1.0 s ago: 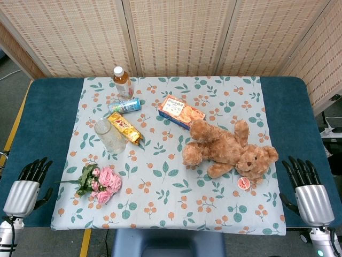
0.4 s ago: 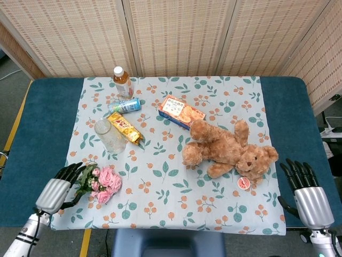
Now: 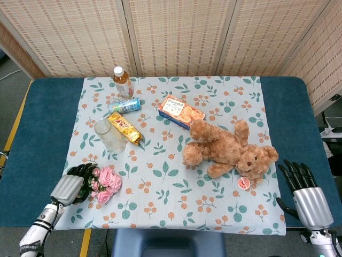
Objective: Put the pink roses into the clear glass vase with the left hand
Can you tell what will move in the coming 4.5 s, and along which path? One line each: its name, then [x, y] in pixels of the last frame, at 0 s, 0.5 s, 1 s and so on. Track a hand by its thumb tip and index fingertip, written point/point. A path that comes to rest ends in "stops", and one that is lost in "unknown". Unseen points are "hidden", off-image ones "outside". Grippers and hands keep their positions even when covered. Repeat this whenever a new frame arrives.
pink rose bouquet: [98, 184] [98, 184] [97, 182] [73, 159] [53, 125] [69, 103] [86, 104] [101, 128] [96, 133] [92, 132]
left robot hand: [88, 193]/[97, 164] [95, 192]/[102, 168] [96, 187]/[99, 170] [74, 168]/[74, 154] [62, 139]/[59, 127] [80, 117]/[78, 105] [92, 118]/[91, 101] [100, 139]/[104, 101] [90, 149]/[85, 108] [80, 152]/[74, 116]

